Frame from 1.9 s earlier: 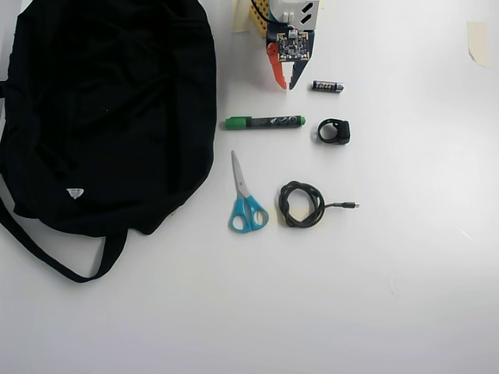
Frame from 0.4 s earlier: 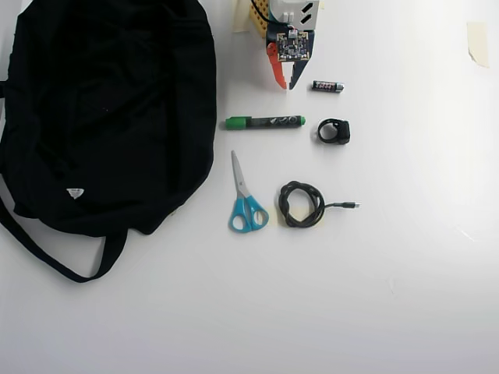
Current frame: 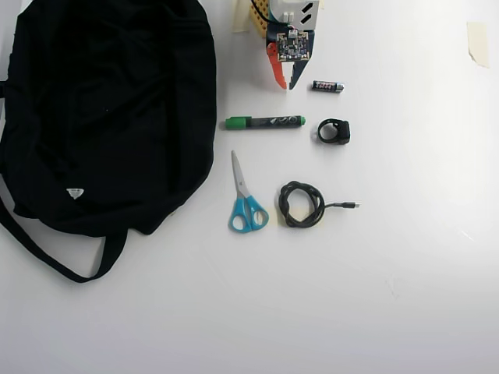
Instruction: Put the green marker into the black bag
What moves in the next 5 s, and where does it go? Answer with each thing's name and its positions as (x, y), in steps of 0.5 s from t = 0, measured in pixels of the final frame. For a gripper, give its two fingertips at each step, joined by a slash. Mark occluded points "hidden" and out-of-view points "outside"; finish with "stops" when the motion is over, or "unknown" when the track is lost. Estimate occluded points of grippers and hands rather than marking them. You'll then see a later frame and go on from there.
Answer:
gripper: (293, 92)/(293, 92) (296, 104)/(296, 104) (314, 123)/(314, 123) (334, 164)/(334, 164) (324, 209)/(323, 209) (312, 211)/(312, 211) (307, 162)/(306, 162) (302, 121)/(302, 121) (301, 112)/(301, 112) (292, 111)/(292, 111) (280, 118)/(279, 118)

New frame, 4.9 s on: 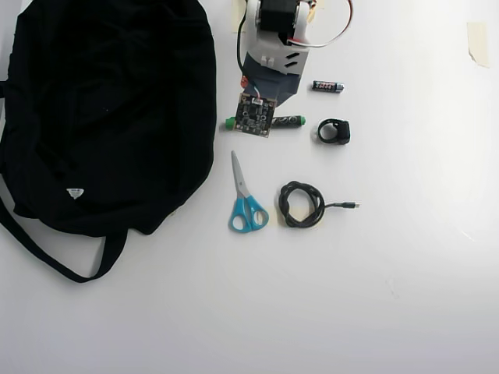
gripper: (280, 116)/(280, 116) (280, 115)/(280, 115) (288, 121)/(288, 121) (291, 121)/(291, 121) (291, 130)/(278, 128) (290, 132)/(272, 129) (284, 138)/(267, 134) (281, 142)/(264, 137) stops

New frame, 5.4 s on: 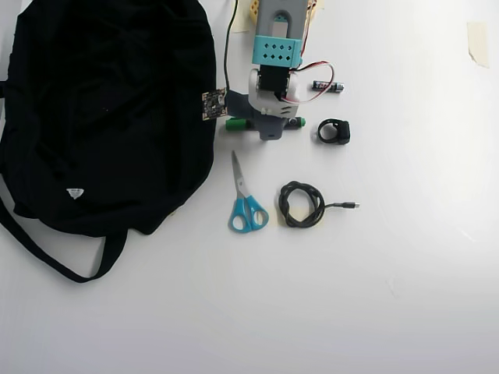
green marker: (265, 124) (265, 126) (265, 126) (265, 126) (266, 125) (267, 118) (269, 115) stops
gripper: (281, 139)/(271, 137) (282, 135)/(274, 133) (282, 132)/(275, 130) (282, 131)/(275, 129) (282, 129)/(277, 128) (282, 126)/(278, 125) (283, 123)/(278, 122) (286, 127)/(282, 126) stops

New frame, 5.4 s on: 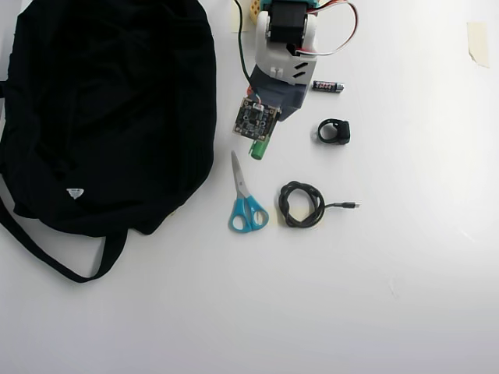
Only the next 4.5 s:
green marker: (273, 117) (218, 89) (164, 62) (121, 45) (127, 70) (129, 76) stops
gripper: (287, 127)/(282, 129) (275, 127)/(270, 129) (222, 115)/(217, 114) (139, 92)/(134, 89) (177, 108)/(162, 103) (306, 113)/(306, 113) (302, 102)/(302, 102) (300, 91)/(300, 91) stops

